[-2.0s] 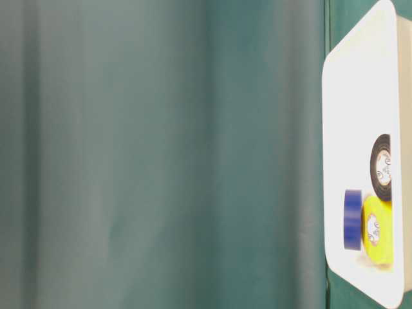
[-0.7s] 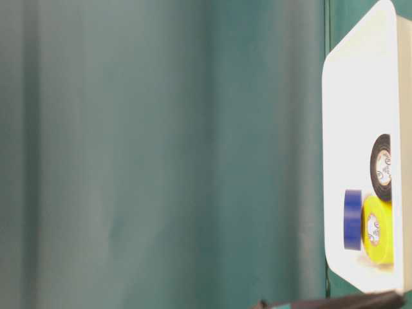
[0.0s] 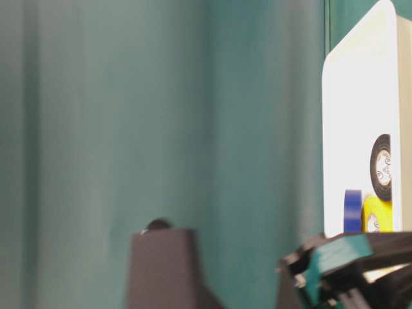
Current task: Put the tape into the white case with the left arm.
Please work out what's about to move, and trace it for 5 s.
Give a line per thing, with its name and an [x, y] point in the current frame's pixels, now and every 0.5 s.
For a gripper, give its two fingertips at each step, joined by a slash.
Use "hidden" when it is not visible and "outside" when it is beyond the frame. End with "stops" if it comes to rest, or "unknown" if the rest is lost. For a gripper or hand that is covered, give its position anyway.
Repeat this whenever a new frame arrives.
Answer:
teal tape roll: hidden hidden hidden hidden hidden hidden [360, 170] [327, 161] [333, 162] [352, 158] [362, 155]
robot's left gripper: outside outside outside outside outside outside [351, 164]/[360, 166] [306, 156]/[314, 155] [311, 162]/[318, 160] [306, 165]/[330, 158] [286, 173]/[312, 169]

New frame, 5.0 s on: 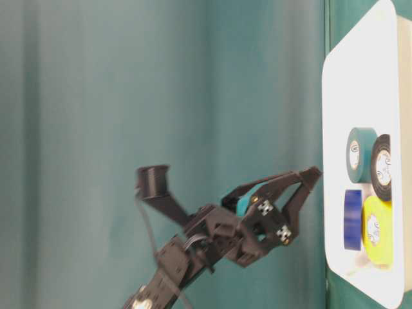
robot's left gripper: [286, 173]/[312, 169] [255, 183]/[281, 191] [244, 238]/[268, 272] [240, 303]/outside outside outside [263, 275]/outside [312, 184]/[357, 215] [361, 119]/outside [399, 79]/outside outside

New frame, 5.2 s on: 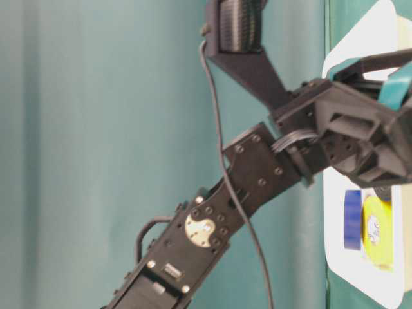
red tape roll: hidden hidden hidden hidden [368, 69] [354, 87] [344, 100] [350, 95] [386, 91] stops
robot's left gripper: outside outside outside [380, 44]/[396, 43] [370, 52]/[385, 51] [343, 77]/[353, 75] [343, 89]/[351, 85] [348, 85]/[357, 82] [334, 80]/[362, 70] [324, 86]/[354, 82] [301, 143]/[333, 157]

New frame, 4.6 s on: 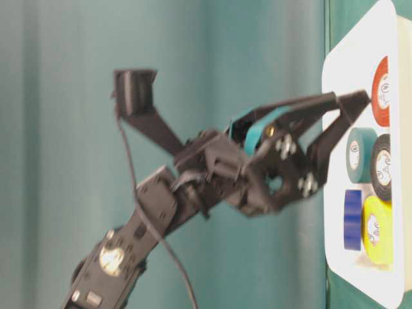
white tape roll: hidden hidden hidden hidden hidden hidden hidden hidden hidden [377, 232] [356, 171]
robot's left gripper: [322, 94]/[353, 94] [294, 157]/[326, 173] [293, 225]/[326, 258] outside [381, 308]/outside outside outside outside [397, 243]/outside [353, 216]/[367, 227] [323, 153]/[334, 155]

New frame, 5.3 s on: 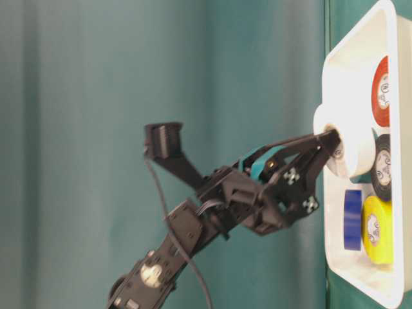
white tape roll: [344, 140] [330, 117] [343, 108] [356, 99] [363, 94] stops
robot's left gripper: [319, 133]/[329, 133] [309, 114]/[318, 113] [296, 111]/[321, 105] [294, 114]/[318, 110] [293, 144]/[320, 149] [312, 194]/[338, 207] [322, 209]/[347, 225] [285, 246]/[303, 269] [273, 302]/outside outside outside

